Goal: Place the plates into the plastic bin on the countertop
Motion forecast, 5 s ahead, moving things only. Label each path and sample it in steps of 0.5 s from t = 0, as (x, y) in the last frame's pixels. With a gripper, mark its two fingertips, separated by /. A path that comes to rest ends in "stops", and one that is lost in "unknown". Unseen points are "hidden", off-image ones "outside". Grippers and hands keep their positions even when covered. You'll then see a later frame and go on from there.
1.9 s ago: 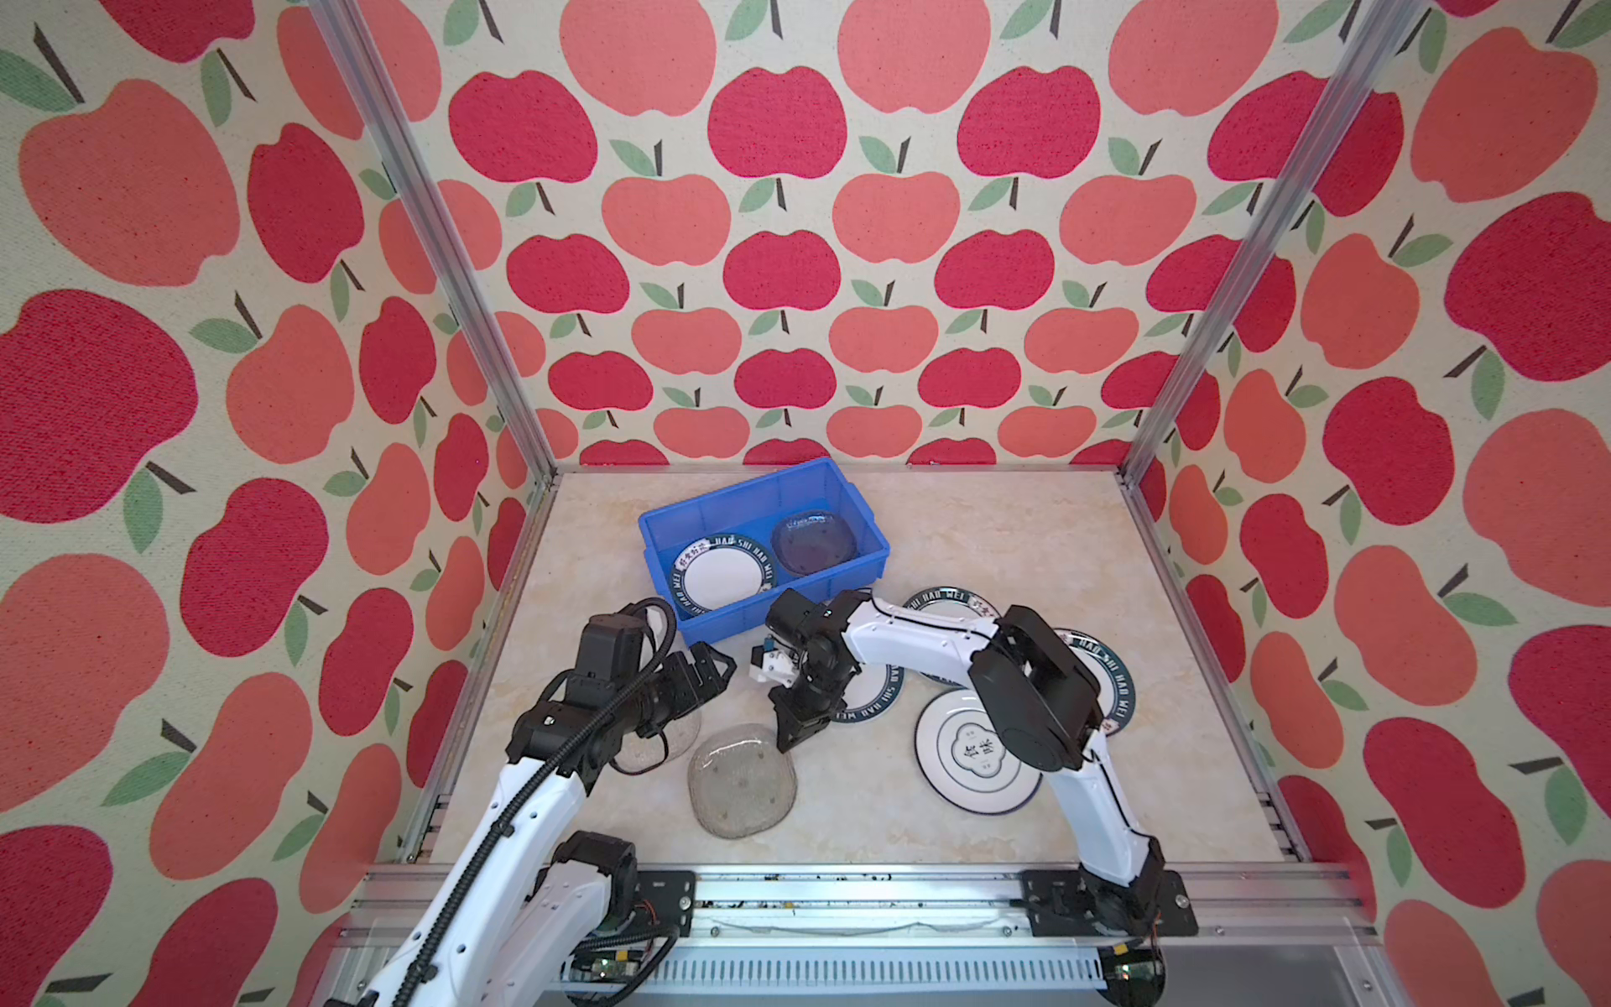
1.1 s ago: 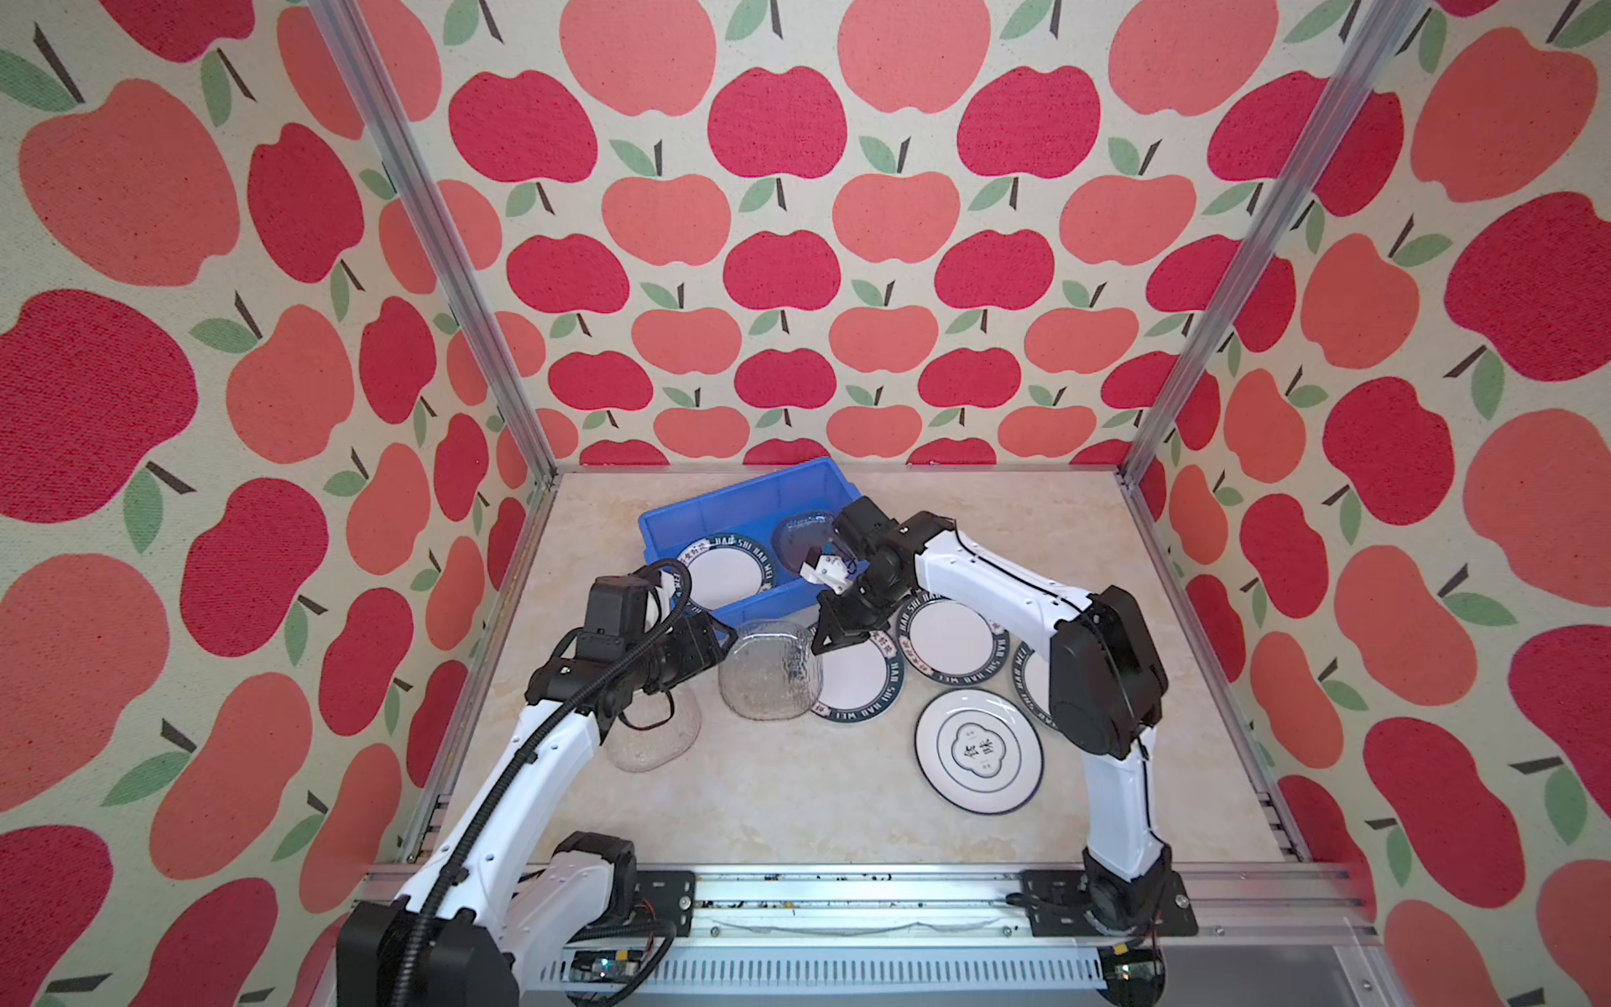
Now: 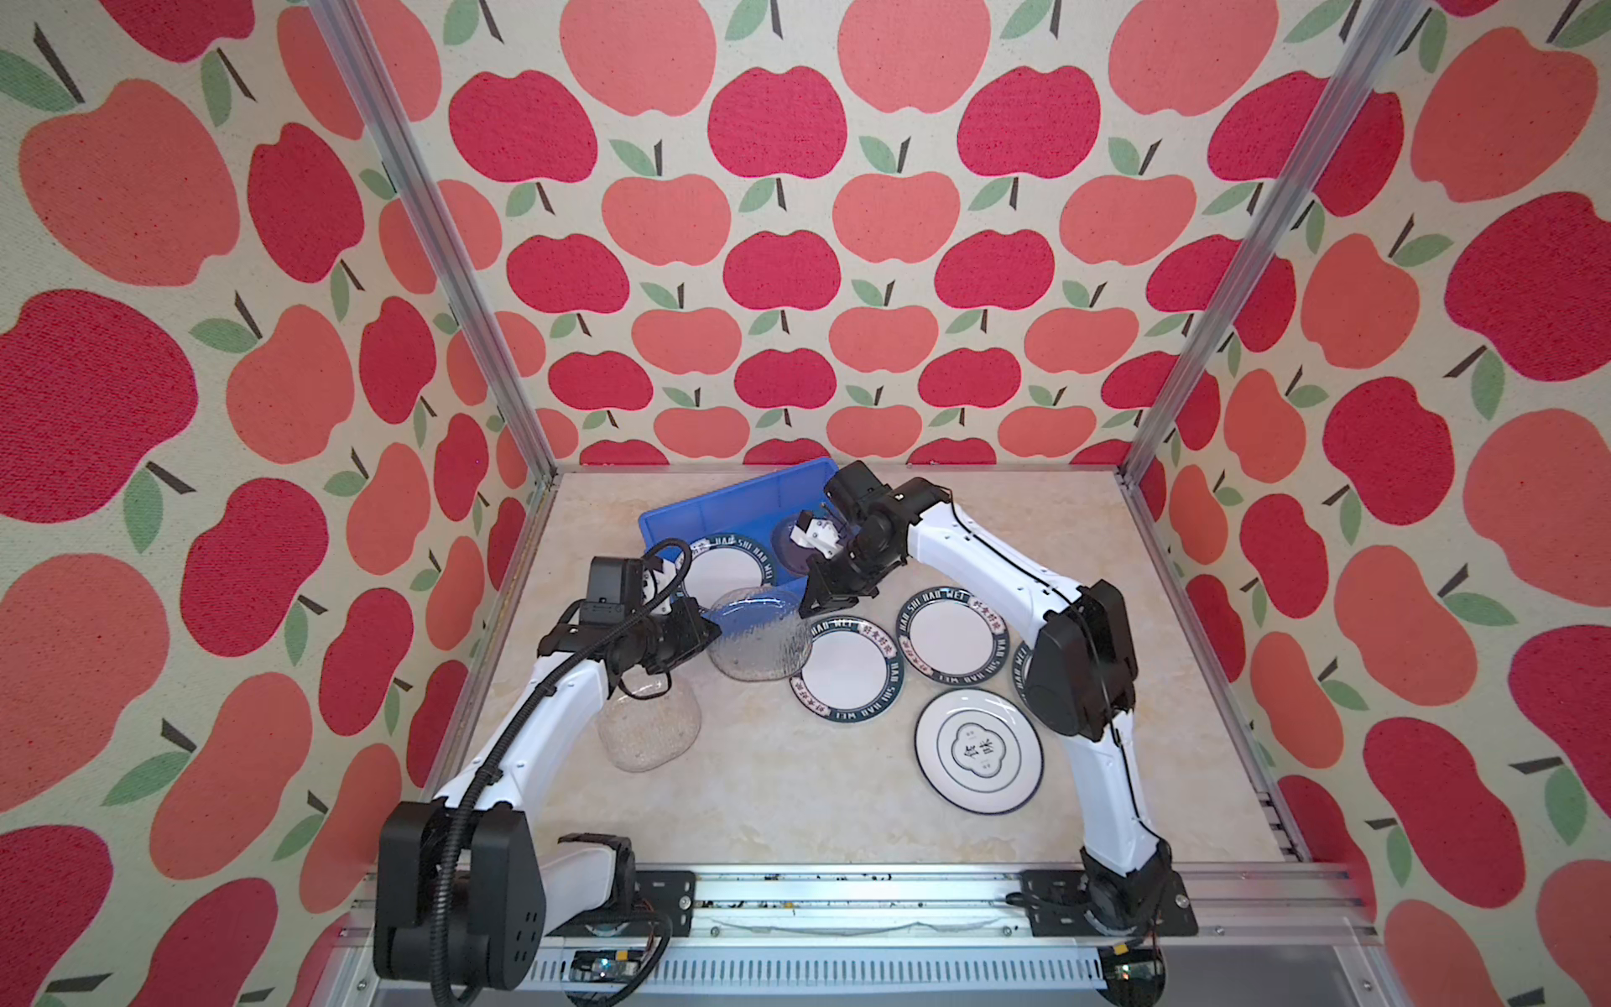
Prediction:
smoky glass plate: (758, 637) (769, 570) (783, 519) (805, 533) (814, 539) stops
left gripper: (720, 627)/(717, 634) (730, 564)/(729, 573) (743, 515)/(743, 525) (769, 521)/(766, 531) (783, 529)/(778, 539) (788, 527)/(782, 540) (795, 527)/(786, 543) (801, 518)/(794, 536) (809, 485)/(808, 503) (796, 551)/(799, 577) (758, 630)/(762, 681)
right gripper: (801, 607)/(808, 614) (847, 555)/(854, 564) (885, 513)/(893, 523) (892, 511)/(899, 521) (894, 511)/(901, 521) (890, 513)/(897, 523) (883, 516)/(891, 526) (873, 518)/(881, 529) (848, 523)/(856, 537) (805, 590)/(817, 609) (760, 668)/(777, 688)

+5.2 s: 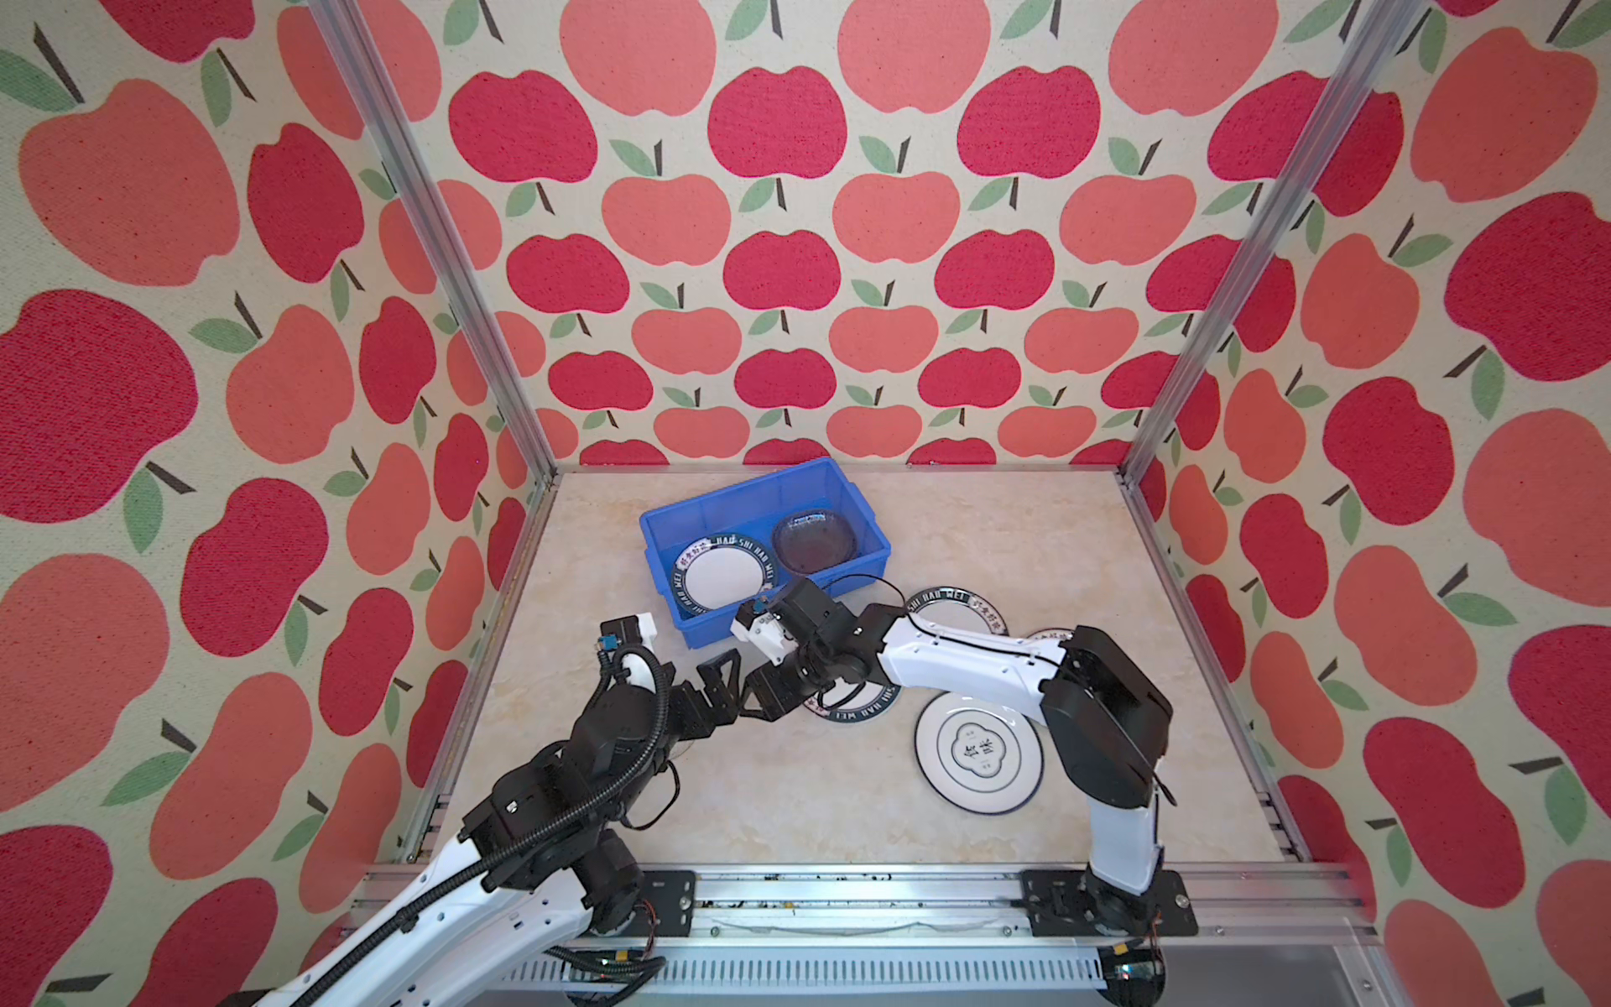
clear glass plate: (649, 720) (649, 720) (649, 720) (649, 720) (649, 720) (658, 710) (703, 660) (748, 609) (770, 546) stops
left gripper: (733, 655)/(738, 715) (695, 670)/(692, 738) (693, 679)/(694, 736) (696, 675)/(700, 726) (697, 672)/(702, 725) (698, 662)/(700, 714) (703, 613)/(700, 659) (707, 564)/(700, 604) (725, 554)/(712, 582) (727, 551)/(717, 572) (730, 551)/(722, 566)
right gripper: (740, 697)/(758, 717) (707, 687)/(725, 702) (680, 691)/(700, 708) (671, 702)/(688, 716) (674, 699)/(687, 711) (685, 688)/(695, 698) (739, 640)/(746, 650) (793, 592)/(798, 602) (813, 534)/(818, 544) stops

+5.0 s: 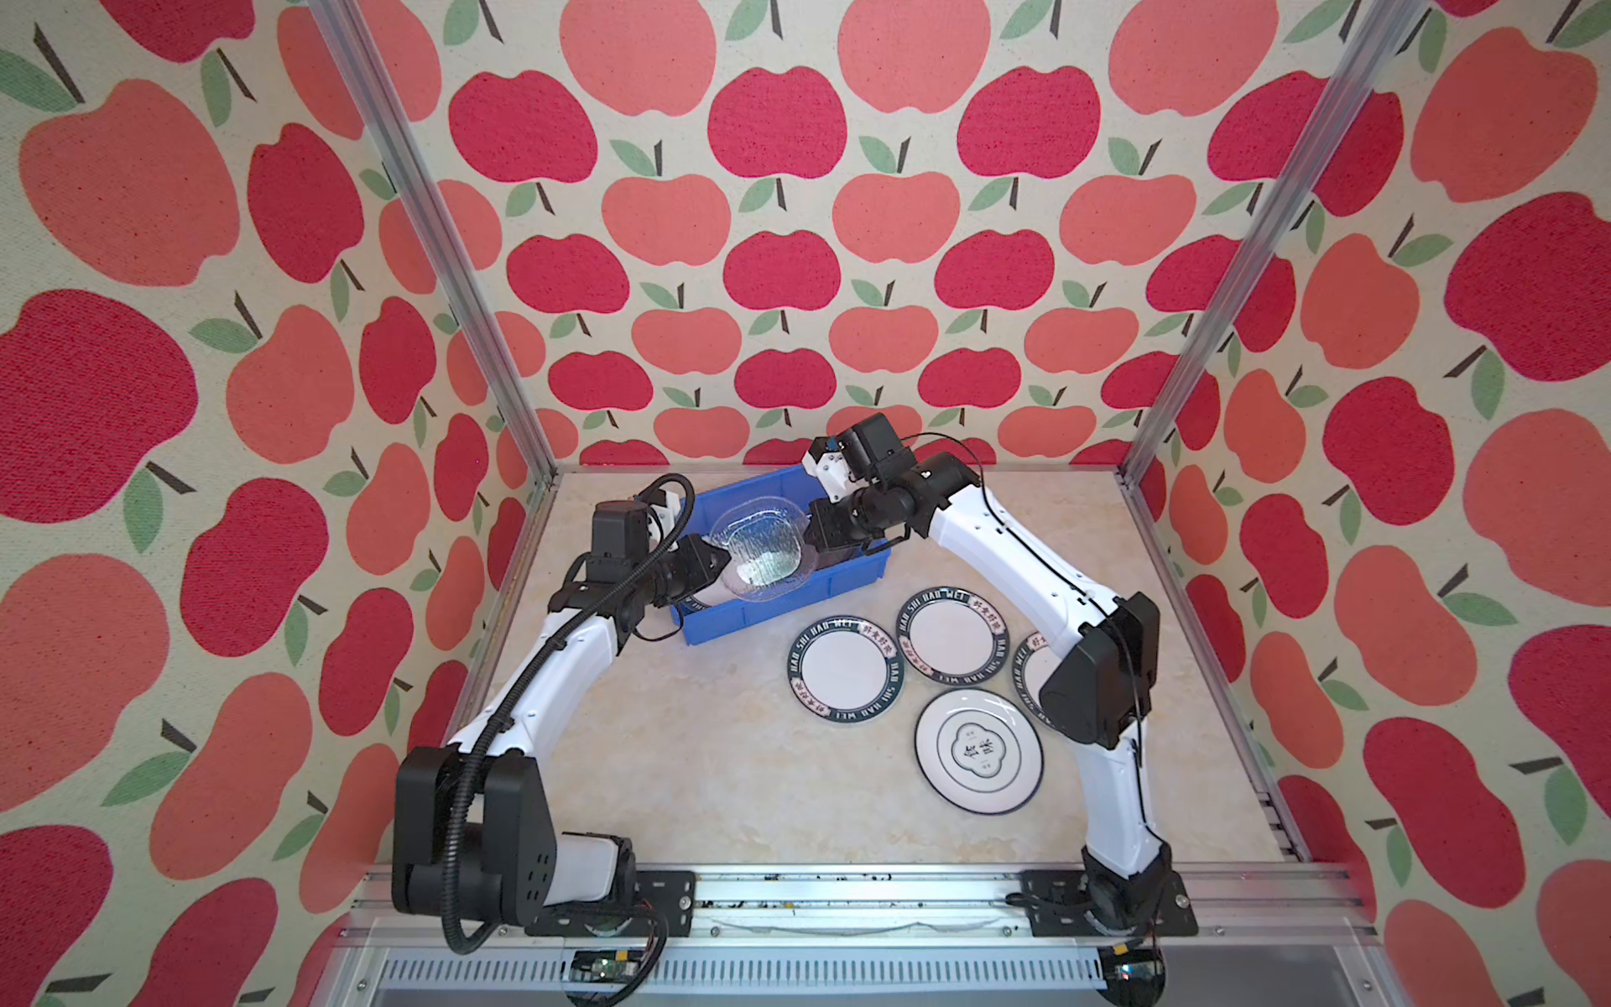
clear glass plate: (763, 546) (767, 549) (783, 503) (808, 529) stops
left gripper: (730, 551)/(722, 566) (730, 551)/(725, 564) (748, 503)/(745, 514) (775, 526)/(770, 536) (780, 526)/(775, 539) (800, 520)/(795, 535) (820, 514)/(815, 530) (829, 510)/(824, 528) (831, 507)/(826, 526) (839, 494)/(836, 514) (836, 630)/(831, 655)
right gripper: (805, 529)/(810, 544) (814, 515)/(822, 535) (866, 481)/(871, 501) (861, 491)/(868, 509) (861, 491)/(868, 509) (862, 499)/(869, 517) (863, 508)/(871, 525) (864, 511)/(872, 529) (864, 511)/(872, 529) (874, 542)/(883, 560) (890, 600)/(900, 620)

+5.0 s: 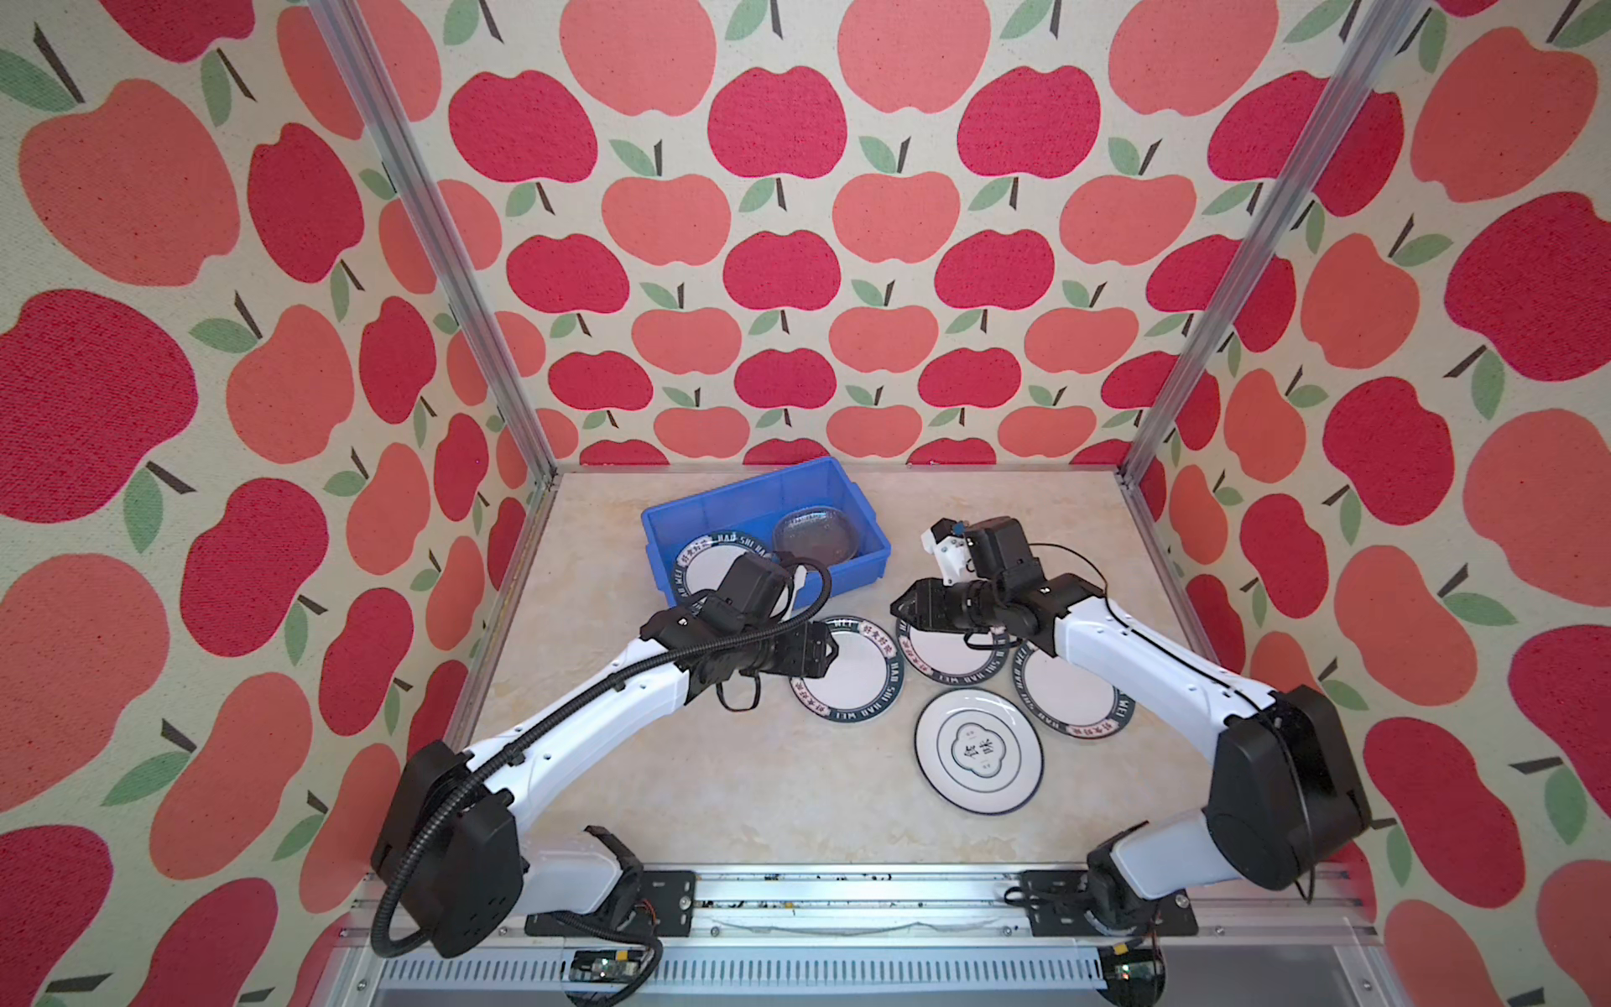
white plate with green lettered rim: (846, 670) (846, 670) (846, 670) (850, 670) (844, 671) (827, 661) (813, 648) (808, 639) (786, 587) (757, 540) (734, 532)
left gripper: (836, 642)/(831, 667) (811, 669)/(808, 689) (812, 668)/(807, 685) (807, 667)/(804, 680) (798, 664)/(796, 676) (779, 658)/(775, 671) (763, 651)/(758, 664) (760, 643)/(755, 656) (724, 612)/(717, 633) (696, 593)/(687, 621) (692, 595)/(682, 622)
right gripper: (891, 604)/(901, 624) (889, 611)/(899, 629) (889, 612)/(899, 629) (889, 612)/(899, 629) (887, 612)/(897, 629) (880, 617)/(891, 635) (871, 619)/(880, 635) (859, 614)/(866, 627) (837, 568)/(842, 578) (806, 524)/(811, 532) (777, 517)/(782, 524)

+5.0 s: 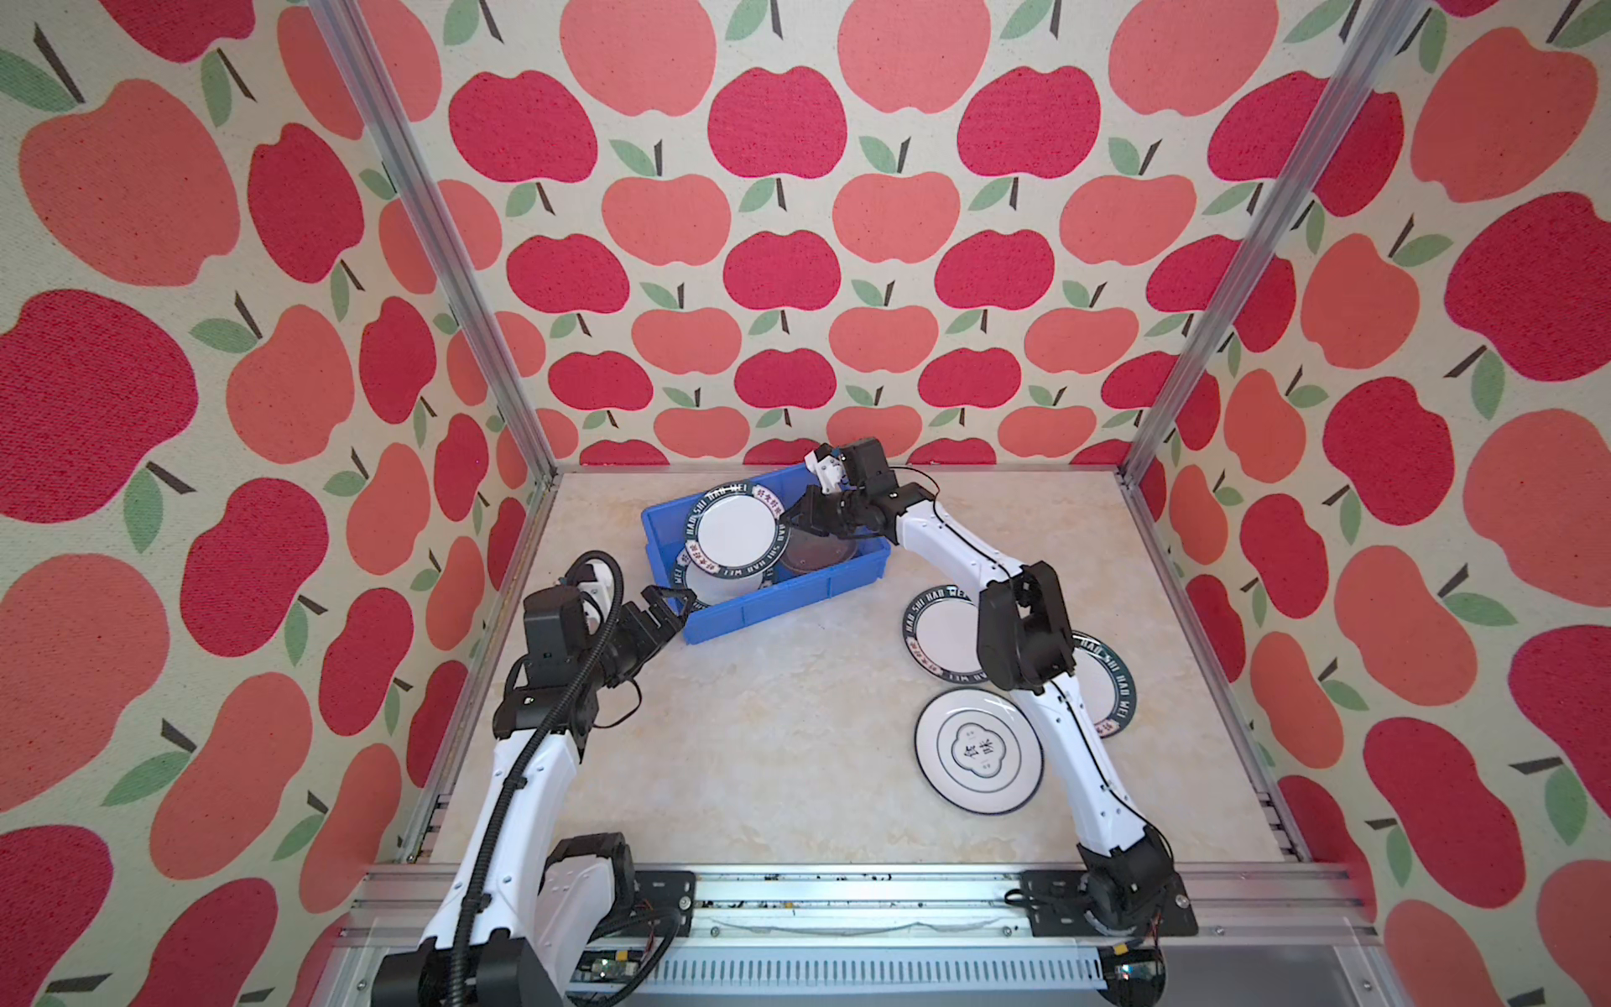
white plate with green lettered rim: (735, 531) (722, 544) (721, 555) (721, 564) stops
left gripper: (692, 594)/(682, 622) (692, 602)/(682, 627) (692, 603)/(682, 628) (693, 603)/(683, 628) (701, 603)/(690, 628) (742, 618)/(735, 642) (810, 646)/(809, 667) (879, 674)/(884, 692) (917, 693)/(925, 709) (929, 701)/(934, 714) (920, 701)/(921, 711)
right gripper: (778, 516)/(783, 524) (765, 524)/(770, 531) (760, 533)/(765, 542) (759, 544)/(765, 555) (761, 547)/(770, 562) (792, 555)/(803, 575) (867, 595)/(878, 616) (942, 636)/(954, 656) (972, 652)/(984, 672) stops

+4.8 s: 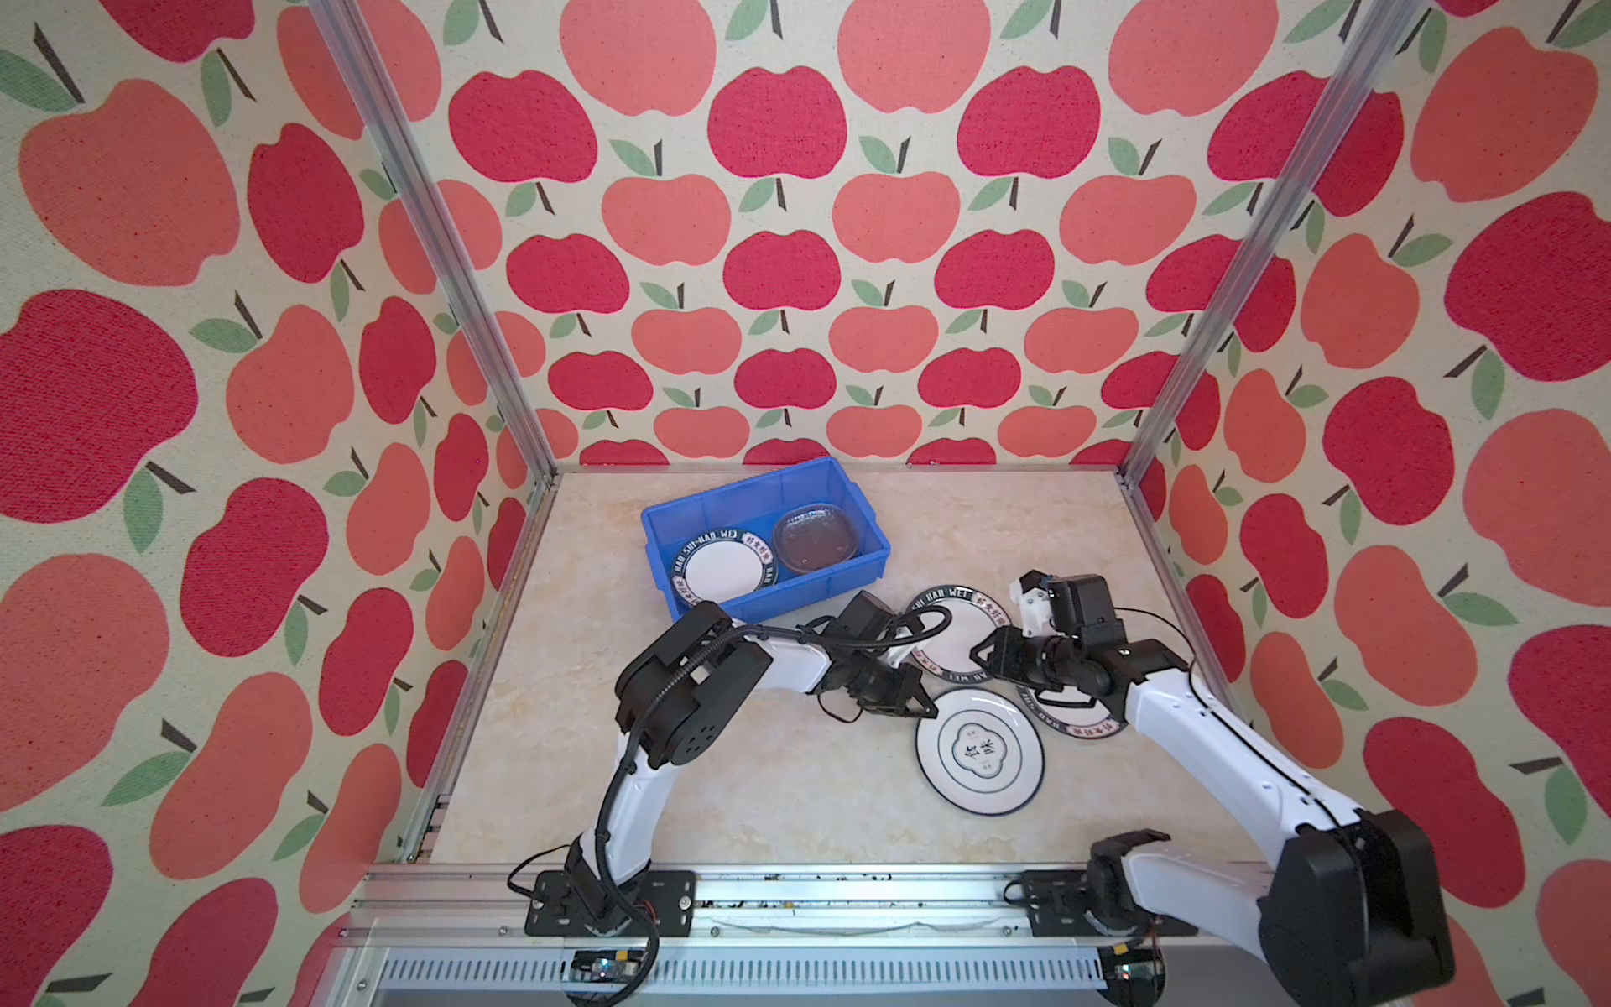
white plate with central emblem: (979, 750) (946, 735) (831, 607) (778, 582) (773, 582) (755, 549) (743, 534) (733, 544) (723, 549) stops
left gripper: (934, 705)/(936, 715) (899, 695)/(899, 705) (778, 599)/(773, 612) (728, 592)/(722, 604) (720, 589)/(715, 602) (712, 582)/(703, 610) (704, 592)/(696, 622) (711, 595)/(703, 625) stops
right gripper: (972, 652)/(984, 672) (959, 624)/(972, 647) (929, 564)/(944, 587) (851, 556)/(866, 577) (813, 554)/(821, 564) (795, 525)/(800, 535) (781, 511)/(786, 521) (770, 522)/(775, 531) (758, 526)/(763, 535) (754, 535)/(759, 545) (755, 541)/(763, 551)

